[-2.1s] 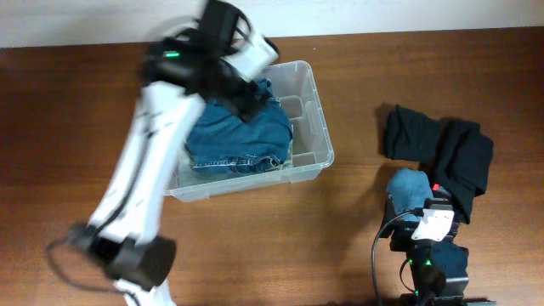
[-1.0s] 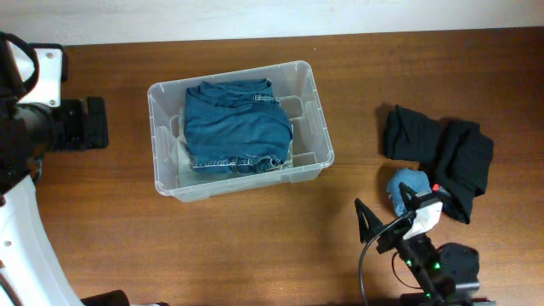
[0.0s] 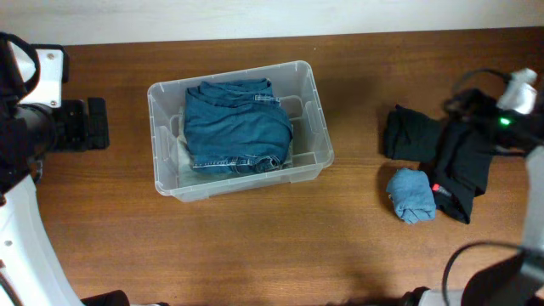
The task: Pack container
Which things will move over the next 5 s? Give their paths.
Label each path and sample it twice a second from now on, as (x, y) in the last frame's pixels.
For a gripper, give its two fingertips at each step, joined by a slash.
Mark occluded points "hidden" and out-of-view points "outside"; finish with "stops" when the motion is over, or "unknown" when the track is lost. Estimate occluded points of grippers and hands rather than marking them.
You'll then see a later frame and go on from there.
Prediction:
large black folded garment: (462, 168) (462, 168) (462, 168) (458, 166) (437, 138) (305, 83) (218, 123) (206, 139) stops
robot's right gripper: (449, 105)/(479, 129) (494, 146)/(514, 175) (471, 158)/(490, 182) (462, 167)/(462, 168) (467, 110)/(467, 111) (293, 82)/(294, 82) (197, 131)/(197, 131) (195, 140)/(214, 139) (210, 109)/(213, 108) (201, 157)/(201, 157) (201, 135)/(236, 119)

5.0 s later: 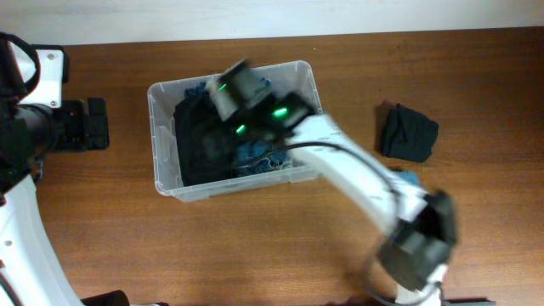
small black folded garment: (409, 134) (409, 134) (409, 134) (399, 134) (332, 115) (263, 108) (252, 126) stops
light blue rolled garment: (405, 197) (405, 197) (405, 197) (405, 197) (405, 197) (405, 197) (405, 197) (404, 198) (403, 201) (390, 182) (326, 143)
robot's right gripper: (201, 135)/(236, 119) (398, 62)/(432, 83) (429, 116)/(448, 140) (403, 134)/(404, 135) (355, 69)/(356, 69) (254, 123)/(255, 123) (264, 121)/(298, 121) (394, 85)/(432, 106) (387, 176)/(417, 197) (385, 191)/(397, 202) (296, 90)/(302, 88)

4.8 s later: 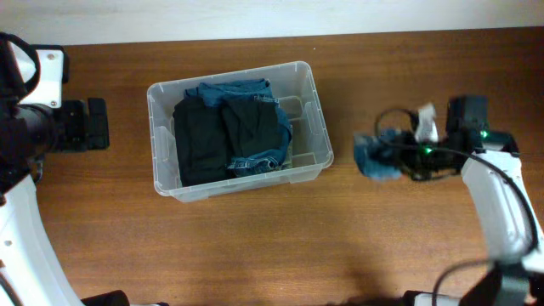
light blue rolled garment: (378, 155) (248, 126) (230, 119) (233, 120) stops
robot's right gripper: (370, 144)/(376, 148) (219, 115)/(224, 113) (230, 137)/(256, 128) (246, 94)/(247, 94) (232, 128)/(232, 128) (218, 128)/(253, 111) (293, 90)/(335, 80) (410, 76)/(470, 69) (395, 168)/(446, 164) (376, 209)/(420, 202) (368, 214)/(410, 206)

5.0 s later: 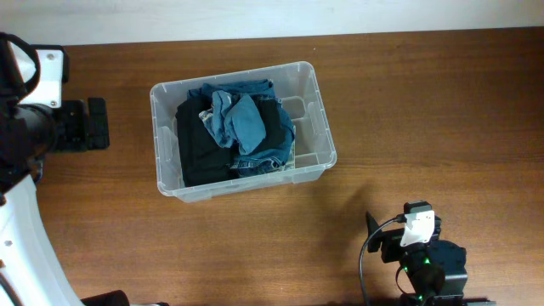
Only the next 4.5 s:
robot's left gripper: (37, 122)/(104, 120) (37, 122)/(104, 120) (64, 117)/(125, 117) (138, 204)/(185, 210) (151, 216)/(195, 223) stops

